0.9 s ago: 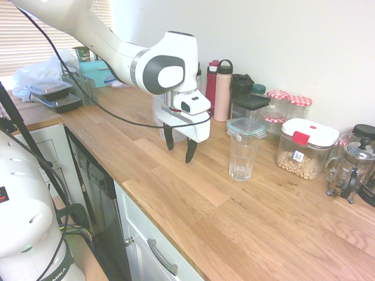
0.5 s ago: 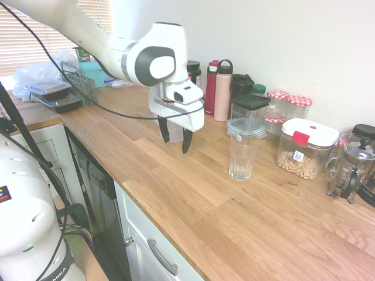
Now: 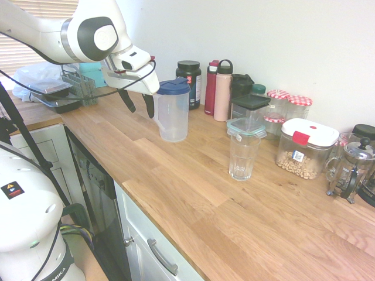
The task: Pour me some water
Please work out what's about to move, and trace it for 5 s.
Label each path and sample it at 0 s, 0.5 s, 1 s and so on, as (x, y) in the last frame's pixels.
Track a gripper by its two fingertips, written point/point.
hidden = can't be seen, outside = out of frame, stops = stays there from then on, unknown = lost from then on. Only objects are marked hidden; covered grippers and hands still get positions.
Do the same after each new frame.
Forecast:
clear plastic pitcher with blue lid: (172, 109) (172, 109) (173, 109) (176, 109) (176, 108) (177, 110) (183, 116) (207, 138) (232, 161) (239, 160) (237, 156)
gripper: (153, 113)/(136, 109) (168, 107)/(152, 102) (171, 108)/(157, 103) (168, 108)/(160, 105) (165, 106)/(164, 106) (164, 104)/(163, 104) (167, 108)/(165, 107) (176, 139)/(173, 138) (224, 158)/(221, 157) (234, 136)/(231, 135) (235, 130)/(232, 129)

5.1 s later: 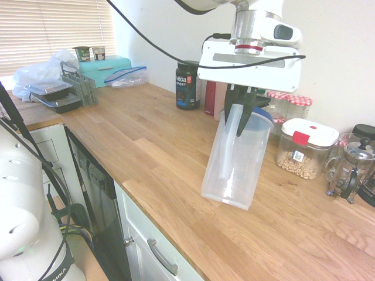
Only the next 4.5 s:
clear plastic pitcher with blue lid: (237, 156) (239, 157) (242, 159) (244, 160) (240, 160) (214, 149) (184, 121) (175, 107) (168, 106) (164, 109)
gripper: (236, 126)/(233, 126) (239, 126)/(237, 126) (242, 123)/(239, 123) (238, 142)/(235, 142) (233, 150)/(231, 149) (197, 149)/(194, 148) (169, 111)/(167, 111) (163, 103)/(161, 102) (155, 104)/(154, 103) (152, 107)/(150, 106)

